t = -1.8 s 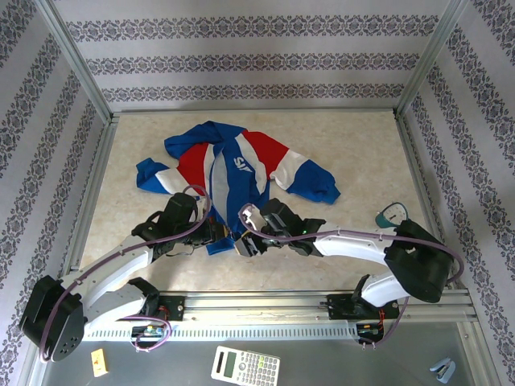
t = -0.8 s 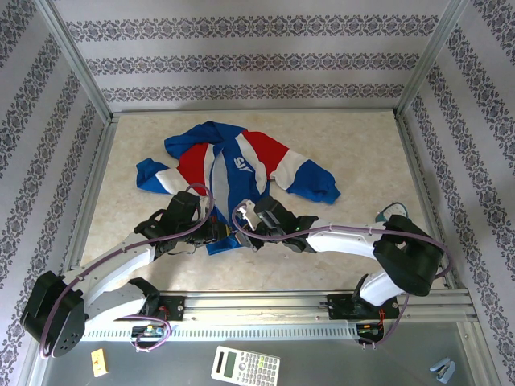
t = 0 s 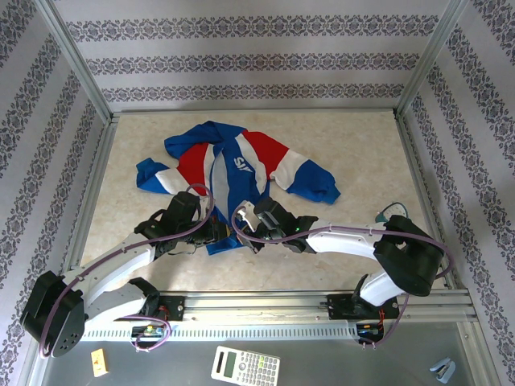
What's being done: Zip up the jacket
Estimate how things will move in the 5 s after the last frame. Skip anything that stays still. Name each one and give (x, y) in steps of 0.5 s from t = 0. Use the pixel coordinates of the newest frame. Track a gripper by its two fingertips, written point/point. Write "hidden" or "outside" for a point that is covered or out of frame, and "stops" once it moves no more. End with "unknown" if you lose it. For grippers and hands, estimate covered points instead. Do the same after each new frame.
robot's left gripper: (228, 233)/(228, 233) (230, 235)/(230, 235) (232, 235)/(232, 235) (232, 235)/(232, 235) (232, 239)/(232, 239) (231, 246)/(231, 246) stops
robot's right gripper: (239, 235)/(240, 234) (240, 230)/(240, 230) (242, 226)/(242, 226) (242, 224)/(242, 224) (243, 215)/(243, 215) (242, 222)/(244, 219) (241, 242)/(243, 234) (239, 251)/(241, 239) (239, 245)/(241, 238) (240, 240)/(241, 238) (239, 239)/(240, 234)

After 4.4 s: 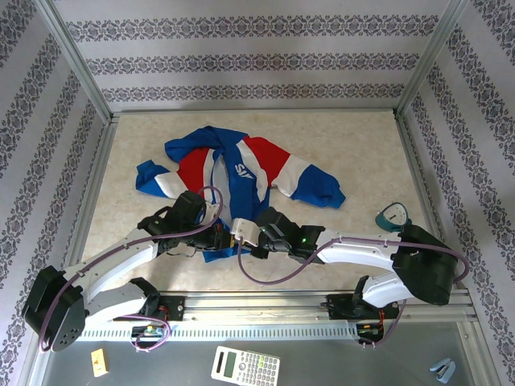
robot's left gripper: (233, 244)/(233, 244) (233, 244)/(233, 244) (233, 244)/(233, 244) (222, 243)/(231, 243) (218, 244)/(225, 241) (224, 242)/(229, 239) (226, 245)/(230, 243) (229, 246)/(229, 246) (228, 245)/(228, 245) (226, 241)/(226, 241) (222, 245)/(222, 245)
robot's right gripper: (240, 240)/(241, 238) (240, 240)/(241, 235) (238, 234)/(238, 234) (237, 237)/(237, 237) (237, 242)/(237, 242) (236, 243)/(236, 243) (235, 243)/(235, 243) (234, 241)/(234, 241) (231, 234)/(231, 234) (229, 228)/(229, 228) (229, 209)/(229, 209)

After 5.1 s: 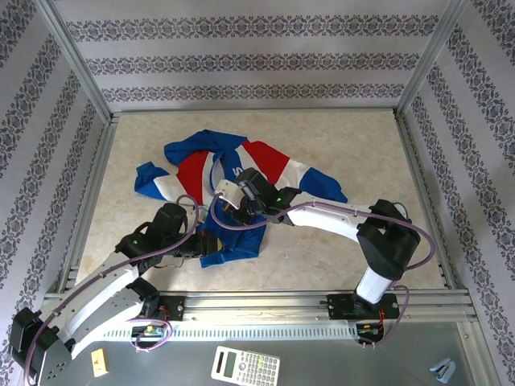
robot's left gripper: (220, 246)/(220, 246) (212, 246)/(212, 246) (209, 246)/(209, 246) (209, 246)/(209, 246) (209, 246)/(209, 246) (209, 246)/(209, 246) (209, 246)/(209, 246) (209, 247)/(209, 247) (210, 246)/(210, 246) (210, 240)/(210, 240) (211, 236)/(211, 236)
robot's right gripper: (229, 207)/(229, 207) (234, 195)/(234, 195) (237, 186)/(237, 186) (235, 173)/(235, 173) (233, 165)/(233, 165) (232, 158)/(232, 158) (232, 150)/(232, 150) (235, 139)/(235, 139) (239, 133)/(239, 133) (237, 127)/(237, 127) (237, 125)/(237, 125)

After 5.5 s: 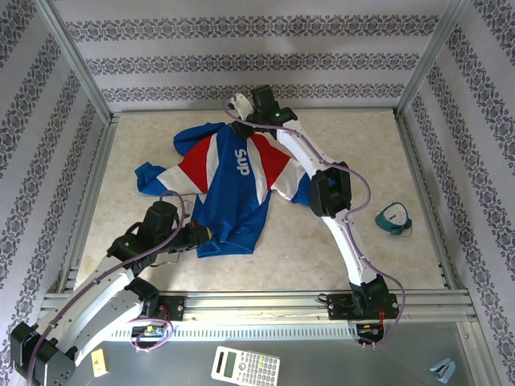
robot's left gripper: (210, 236)/(210, 236) (209, 248)/(212, 247) (199, 234)/(209, 230) (173, 180)/(198, 182) (159, 173)/(189, 177) (156, 183)/(186, 186) (148, 185)/(177, 185) (151, 183)/(179, 183) (152, 177)/(179, 177) stops
robot's right gripper: (237, 124)/(237, 124) (245, 116)/(250, 112) (259, 111)/(270, 104) (275, 134)/(291, 124) (316, 161)/(345, 158) (329, 173)/(359, 173) (336, 178)/(365, 178) (332, 178)/(360, 178) (335, 173)/(362, 174) stops

